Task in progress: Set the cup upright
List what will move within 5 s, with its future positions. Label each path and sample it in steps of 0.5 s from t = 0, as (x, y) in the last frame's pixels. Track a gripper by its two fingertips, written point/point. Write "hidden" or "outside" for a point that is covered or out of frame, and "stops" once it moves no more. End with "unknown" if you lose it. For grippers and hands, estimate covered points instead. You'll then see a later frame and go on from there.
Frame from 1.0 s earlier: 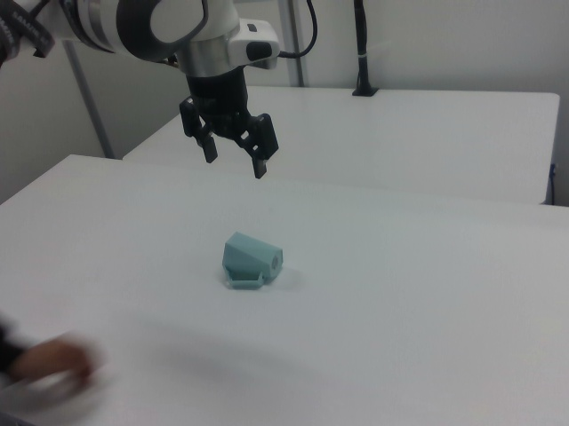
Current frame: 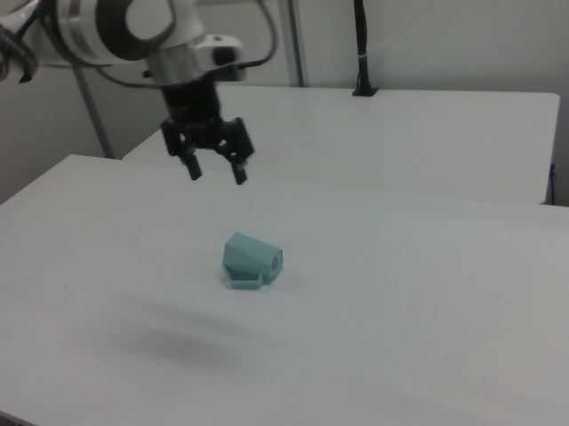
teal mug: (252, 260) (252, 260) (252, 260) (252, 260) (252, 260) (244, 251) (229, 234) (215, 217) (197, 240) (191, 255) (195, 263)
gripper: (241, 179)/(199, 176) (218, 170)/(190, 178) (212, 186)/(195, 203) (229, 216)/(214, 236) (250, 234)/(236, 254) (251, 245)/(247, 250) (250, 241)/(248, 244) (221, 207)/(219, 209) (196, 246)/(193, 246) (209, 254)/(205, 253) (212, 272)/(205, 268)

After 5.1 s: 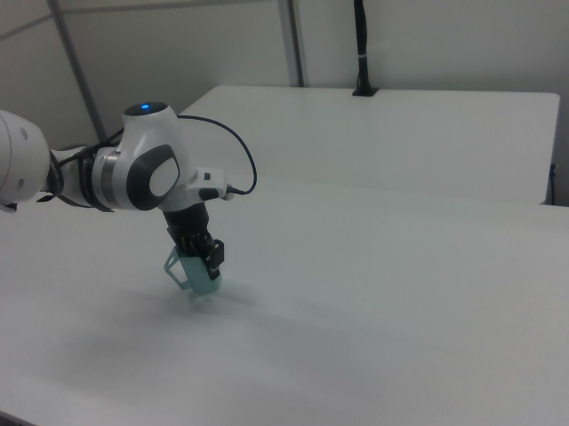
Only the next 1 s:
gripper: (215, 276)/(202, 269) (222, 263)/(193, 248) (225, 207)/(195, 191)

